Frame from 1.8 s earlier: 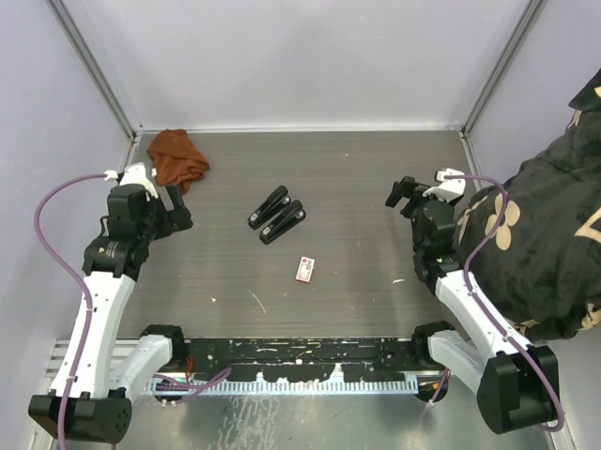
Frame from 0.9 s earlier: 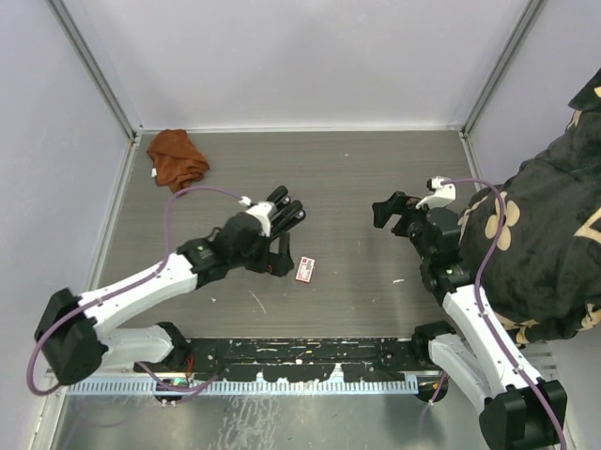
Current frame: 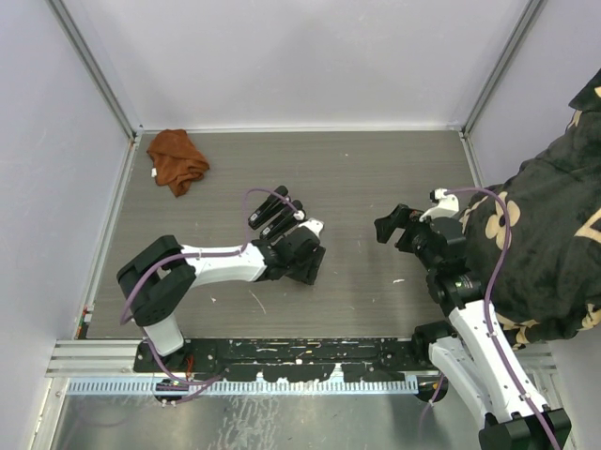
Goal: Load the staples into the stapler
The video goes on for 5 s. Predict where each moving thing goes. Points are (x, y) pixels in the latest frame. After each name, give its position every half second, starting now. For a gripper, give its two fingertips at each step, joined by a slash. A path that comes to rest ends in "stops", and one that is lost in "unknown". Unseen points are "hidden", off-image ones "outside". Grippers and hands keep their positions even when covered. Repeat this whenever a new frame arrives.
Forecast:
red and white staple box: hidden (307, 277) hidden hidden (318, 292) stops
robot's left gripper: (298, 268)/(315, 276) (299, 278)/(308, 286) (305, 291)/(311, 302) (310, 290)/(318, 305) (313, 292)/(318, 303) stops
robot's right gripper: (378, 221)/(408, 227) (362, 236)/(383, 241) (350, 271)/(361, 276) (344, 276)/(352, 281) (333, 288)/(338, 290) (325, 285)/(328, 286) (323, 286)/(326, 287) (326, 284)/(331, 285) (324, 288)/(327, 289) stops

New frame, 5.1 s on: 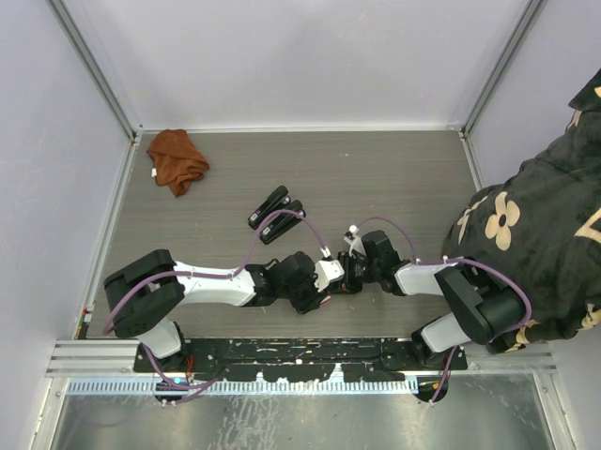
red and white staple box: (320, 292) (321, 293) (322, 293) (326, 292) (330, 288) (328, 285) (328, 284) (329, 284) (329, 283) (331, 282) (334, 281)
robot's left gripper: (314, 295)/(319, 306) (314, 295)/(319, 306) (315, 295)/(320, 306) (315, 295)/(320, 306) (304, 273)/(323, 299) (291, 277)/(307, 278) (303, 285)/(315, 284) (309, 282)/(316, 282) (312, 281)/(316, 281) (313, 278)/(314, 278) (306, 274)/(307, 273)
robot's right gripper: (320, 290)/(323, 291) (317, 291)/(321, 293) (325, 290)/(332, 291) (325, 293)/(326, 293) (330, 287)/(331, 288) (340, 282)/(340, 282) (341, 283)/(341, 283) stops

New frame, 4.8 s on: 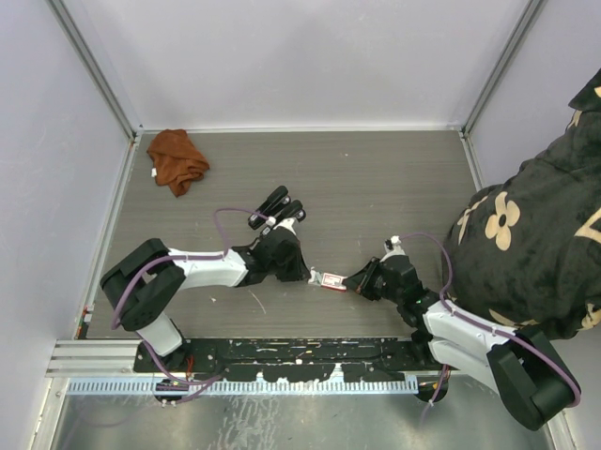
small tray of staples: (321, 278) (317, 277) (312, 277) (307, 277) (302, 277) stops
black stapler: (283, 222) (283, 222) (283, 222) (283, 222) (283, 222) (283, 222) (283, 222) (283, 222) (280, 232) (275, 247) (268, 258)
robot's left gripper: (308, 274)/(309, 274) (304, 273)/(305, 273) (296, 271)/(296, 271) (283, 276)/(289, 275) (252, 244)/(282, 244) (279, 202)/(302, 213) (282, 196)/(298, 208) (294, 203)/(302, 209) (294, 210)/(299, 215) (288, 228)/(293, 235) (280, 240)/(285, 248)
robot's right gripper: (345, 282)/(345, 282) (345, 282)/(345, 282) (346, 282)/(347, 282) (354, 281)/(357, 283) (353, 262)/(375, 269) (342, 247)/(364, 247) (335, 252)/(357, 251) (336, 260)/(356, 260) (335, 260)/(356, 261) (318, 248)/(334, 253) (303, 246)/(310, 249)

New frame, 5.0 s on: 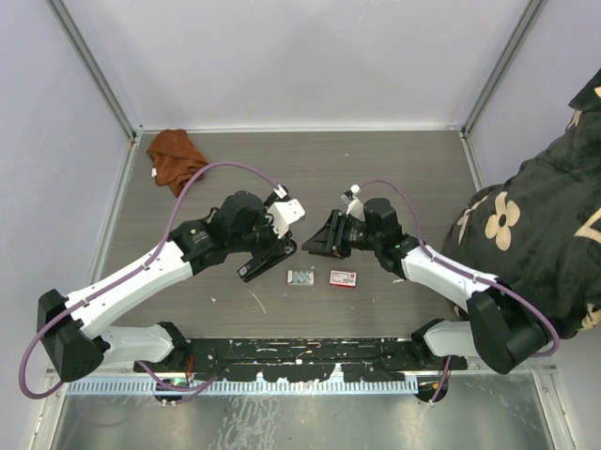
black stapler: (268, 259) (268, 263) (269, 264) (277, 249) (286, 238) (293, 239) (292, 236) (290, 233) (281, 241) stops
robot's left gripper: (280, 241)/(285, 249) (282, 246)/(287, 255) (283, 248)/(287, 256) (275, 222)/(301, 247) (269, 214)/(303, 218) (277, 222)/(310, 225) (271, 224)/(304, 228) (259, 225)/(291, 226) (220, 222)/(253, 218) (193, 240)/(227, 237) (220, 236)/(251, 232)
robot's right gripper: (303, 246)/(310, 250) (295, 246)/(300, 249) (285, 255)/(287, 257) (287, 247)/(289, 248) (304, 233)/(307, 234) (306, 235)/(309, 236) (307, 236)/(310, 237) (308, 236)/(311, 237) (313, 233)/(316, 235) (319, 234)/(321, 235) (320, 232)/(323, 234)

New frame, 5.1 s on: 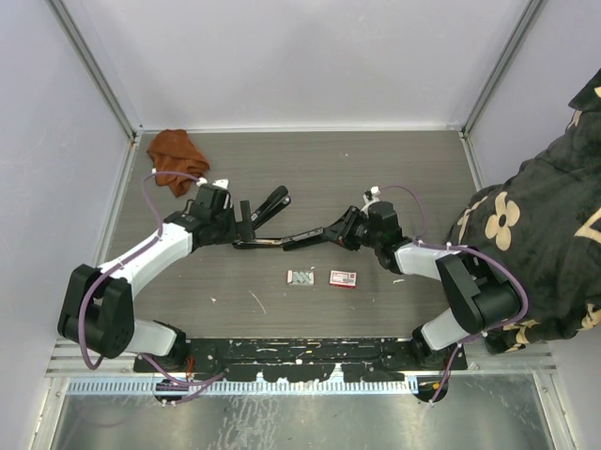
black stapler: (283, 241) (291, 241) (295, 241) stops
robot's left gripper: (223, 239)/(254, 234) (225, 237)/(255, 232) (226, 236)/(253, 232) (234, 241)/(252, 238) (238, 234)/(254, 230) stops
robot's right gripper: (321, 233)/(326, 236) (329, 235)/(338, 241) (337, 233)/(345, 239) (337, 236)/(345, 242) (337, 238)/(345, 243) (337, 238)/(345, 243) (337, 238)/(347, 244) (338, 239)/(348, 245) (338, 239)/(348, 245) (339, 239)/(350, 246) (354, 233)/(365, 241)

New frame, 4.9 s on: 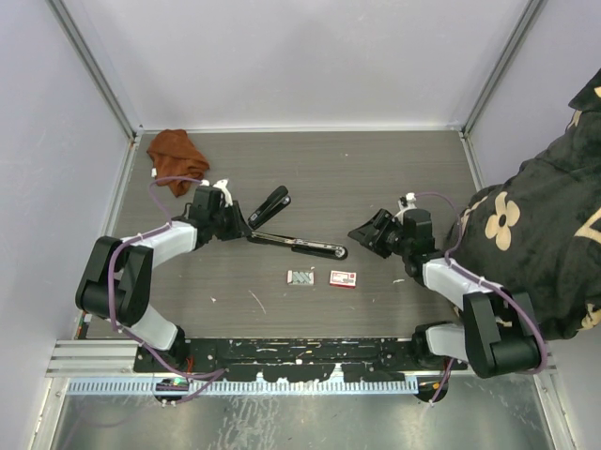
black stapler: (269, 207) (269, 207) (269, 207) (269, 207) (269, 207) (269, 206) (272, 203) (284, 230) (286, 246) stops
robot's left gripper: (244, 233)/(249, 231) (232, 231)/(256, 227) (248, 186)/(271, 187) (268, 185)/(287, 193) (280, 190)/(286, 194) (280, 195)/(285, 199) (281, 173)/(286, 179) (297, 216)/(301, 224) (301, 231)/(304, 239) stops
robot's right gripper: (350, 234)/(361, 242) (353, 232)/(367, 237) (338, 242)/(352, 244) (338, 244)/(352, 246) (338, 244)/(351, 246) (338, 244)/(351, 246) (342, 225)/(354, 230) (328, 217)/(335, 223) (318, 233)/(323, 238) (314, 237)/(319, 242) (314, 236)/(317, 241)

